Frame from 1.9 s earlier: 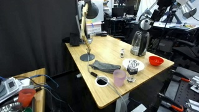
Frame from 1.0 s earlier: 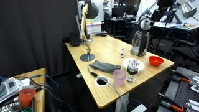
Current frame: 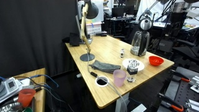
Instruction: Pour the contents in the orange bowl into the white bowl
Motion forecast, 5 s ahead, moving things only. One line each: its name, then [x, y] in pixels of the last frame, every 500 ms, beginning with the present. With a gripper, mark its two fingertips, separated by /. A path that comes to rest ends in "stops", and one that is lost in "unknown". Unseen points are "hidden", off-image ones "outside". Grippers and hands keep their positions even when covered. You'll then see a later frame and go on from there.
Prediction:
orange bowl: [156, 61] [156, 61] [156, 61] [156, 61] [156, 61] [156, 61] [156, 61] [156, 61] [155, 62] [154, 61] [154, 56]
black robot gripper: [164, 38]/[174, 39] [164, 46]/[174, 46] [164, 54]/[174, 54] [165, 58]/[176, 57] [164, 59]/[174, 59] [162, 60]/[172, 59] [158, 61]/[169, 60] [157, 62]/[164, 60] [158, 62]/[160, 61] [158, 60]/[160, 60] [158, 56]/[160, 55]

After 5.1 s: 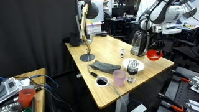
orange bowl: [154, 55] [152, 53] [149, 54] [147, 54] [146, 54] [142, 52] [139, 53] [137, 52] [137, 52] stops
black robot gripper: [158, 55]/[160, 54] [155, 53]/[157, 52] [153, 52]/[154, 51] [151, 53]/[153, 52] [150, 52]/[152, 51] [147, 51]/[148, 49] [143, 51]/[145, 50] [142, 50]/[143, 49] [141, 51]/[142, 49] stops

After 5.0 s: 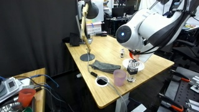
orange bowl: [136, 54] [135, 53] [134, 53] [134, 53] [136, 53] [138, 53] [141, 53] [146, 54] [148, 60] [148, 63] [146, 60]
black robot gripper: [140, 52]/[141, 51] [139, 52]/[141, 50] [138, 51]/[140, 50] [138, 52]/[140, 51] [141, 52]/[142, 51] [144, 52]/[145, 52] [147, 52]/[148, 52] [152, 55]/[154, 55] [155, 60]/[157, 61] [155, 63]/[157, 64] [153, 60]/[155, 61]

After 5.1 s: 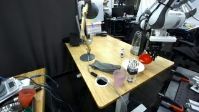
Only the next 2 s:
orange bowl: [146, 59] [146, 60] [146, 60] [147, 61] [149, 62]
black robot gripper: [152, 59]/[154, 60] [151, 60]/[154, 61] [150, 60]/[154, 61] [148, 59]/[155, 60] [145, 56]/[157, 58]

